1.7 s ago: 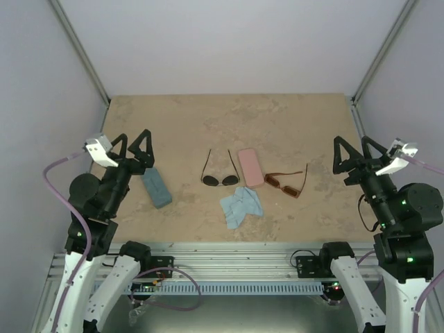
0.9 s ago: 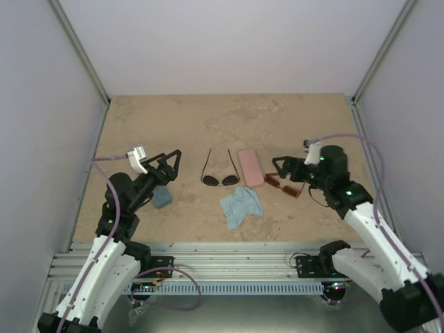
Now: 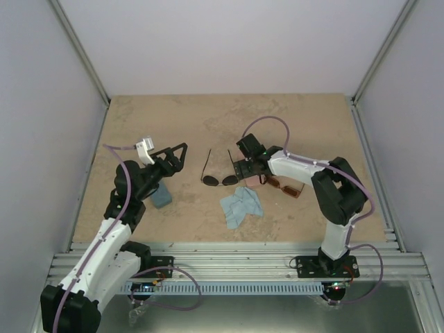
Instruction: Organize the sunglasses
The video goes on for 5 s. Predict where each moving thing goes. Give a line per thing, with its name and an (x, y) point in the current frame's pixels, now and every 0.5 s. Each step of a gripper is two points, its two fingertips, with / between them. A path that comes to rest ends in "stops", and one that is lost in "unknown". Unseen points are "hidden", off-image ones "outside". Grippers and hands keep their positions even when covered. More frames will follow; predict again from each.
pink glasses case: (250, 167) (250, 167) (249, 164) (239, 147) (231, 137) (229, 138) (230, 139) (232, 142) (227, 141) (219, 137) (223, 141)
robot's left gripper: (171, 149)/(186, 145) (172, 149)/(187, 145) (181, 150)/(196, 142) (207, 145)/(216, 138) (220, 136)/(222, 134) (225, 135)/(225, 132) (227, 136)/(227, 133) (229, 140)/(230, 136) (227, 140)/(227, 137) (215, 129)/(214, 132) (219, 134)/(221, 135)
robot's right gripper: (238, 171)/(261, 164) (242, 175)/(262, 168) (241, 170)/(258, 165) (235, 140)/(248, 137) (227, 142)/(231, 140) (226, 145)/(228, 142) (229, 146)/(231, 141) (234, 145)/(235, 146) (242, 140)/(237, 145) (251, 127)/(245, 132) (227, 145)/(230, 131)

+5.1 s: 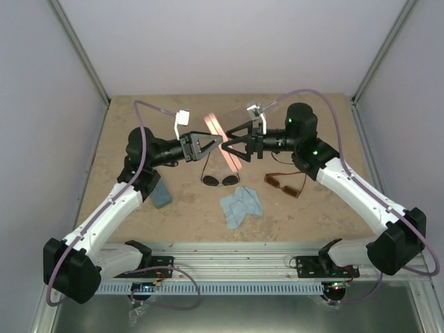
pink glasses case: (224, 143) (228, 140) (228, 141) (229, 136) (234, 129) (245, 144) (253, 153) (253, 153) (254, 152) stops
robot's left gripper: (220, 136)/(222, 139) (218, 139)/(220, 142) (219, 141)/(220, 145) (219, 139)/(221, 143) (192, 133)/(211, 129) (189, 145)/(210, 140) (199, 149)/(217, 144) (200, 149)/(218, 144) (218, 159)/(229, 156) (220, 162)/(232, 158) (222, 167)/(234, 164)
robot's right gripper: (223, 146)/(227, 134) (241, 131)/(245, 129) (244, 141)/(248, 136) (246, 150)/(246, 148) (257, 135)/(260, 135) (262, 151)/(265, 150) (262, 156)/(270, 152) (249, 151)/(262, 146) (239, 170)/(244, 169) (247, 173)/(254, 172) (254, 173)/(264, 172)

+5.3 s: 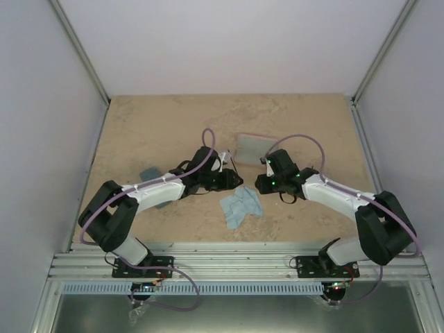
light blue cleaning cloth: (248, 203) (248, 203) (259, 198) (260, 197) (261, 197) (261, 197) (261, 197) (258, 199) (250, 206) (242, 213) (243, 213)
light blue cleaning cloth: (234, 211) (235, 211) (226, 205) (213, 200) (201, 196) stops
robot's left gripper: (236, 183)/(243, 182) (237, 209)/(241, 209) (223, 202)/(227, 202) (197, 193)/(203, 192) (218, 187)/(225, 184) (229, 188)/(236, 186) (226, 185)/(233, 183) (219, 180)/(227, 177) (217, 177)/(225, 174) (219, 181)/(227, 178) (234, 198)/(240, 197)
robot's right gripper: (255, 185)/(264, 184) (254, 201)/(259, 199) (266, 196)/(267, 196) (265, 195)/(275, 193) (254, 199)/(262, 197) (256, 205)/(258, 204) (253, 202)/(256, 201) (248, 208)/(248, 208) (234, 222)/(234, 222) (233, 212)/(243, 206) (252, 211)/(265, 208)

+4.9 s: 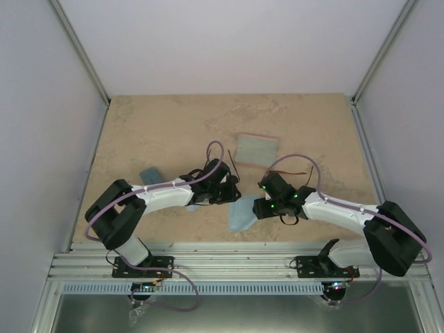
light blue cleaning cloth: (243, 213) (243, 213) (241, 214) (243, 212) (250, 212) (256, 212) (259, 211) (261, 209) stops
robot's left gripper: (234, 197)/(240, 195) (235, 198)/(241, 197) (234, 196)/(241, 195) (234, 195)/(240, 194) (235, 195)/(242, 194) (239, 196)/(246, 195) (243, 197)/(247, 196) (246, 201)/(250, 199) (246, 199)/(249, 198) (244, 190)/(250, 189) (244, 193)/(250, 192)
robot's right gripper: (253, 210)/(267, 207) (244, 217)/(255, 213) (253, 213)/(254, 213) (257, 205)/(258, 205) (273, 217)/(273, 217) (262, 207)/(274, 204) (264, 202)/(275, 199) (269, 200)/(279, 198) (276, 194)/(285, 194) (276, 195)/(284, 195) (274, 195)/(280, 195)

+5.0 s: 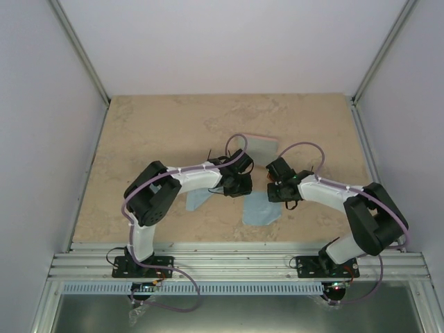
light blue cleaning cloth: (262, 208) (261, 207) (255, 201) (252, 211) (251, 211) (251, 204) (252, 208) (252, 208) (252, 209) (252, 212) (252, 213)
robot's left gripper: (245, 193)/(250, 192) (248, 193)/(248, 193) (243, 188)/(243, 188) (236, 201)/(236, 201) (237, 198)/(237, 198) (236, 188)/(236, 188) (236, 194)/(236, 194) (235, 196)/(235, 196) (234, 198)/(234, 198) (234, 204)/(234, 204) (235, 209)/(235, 209)
robot's right gripper: (274, 195)/(279, 195) (275, 195)/(275, 195) (273, 192)/(273, 192) (268, 206)/(268, 206) (267, 199)/(268, 199) (264, 188)/(265, 188) (265, 193)/(266, 193) (267, 196)/(267, 196) (265, 198)/(265, 198) (266, 203)/(267, 203) (267, 206)/(267, 206)

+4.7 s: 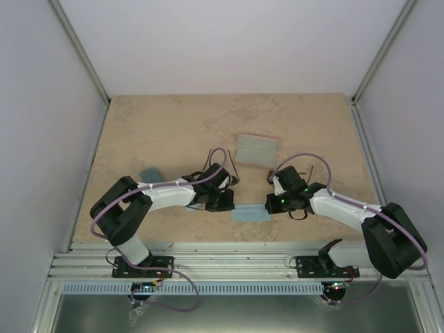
robot's left gripper: (234, 207)/(234, 207) (234, 209)/(235, 209) (234, 214)/(242, 213) (235, 213)/(239, 212) (239, 209)/(240, 208) (233, 205)/(235, 204) (224, 206)/(232, 204) (227, 212)/(233, 210) (229, 212)/(233, 210) (231, 211)/(234, 210) (235, 206)/(235, 206)
robot's right gripper: (266, 206)/(267, 206) (264, 207)/(267, 207) (257, 212)/(265, 211) (261, 211)/(269, 210) (256, 208)/(261, 208) (264, 203)/(273, 203) (263, 206)/(276, 203) (261, 209)/(270, 206) (262, 209)/(267, 208) stops

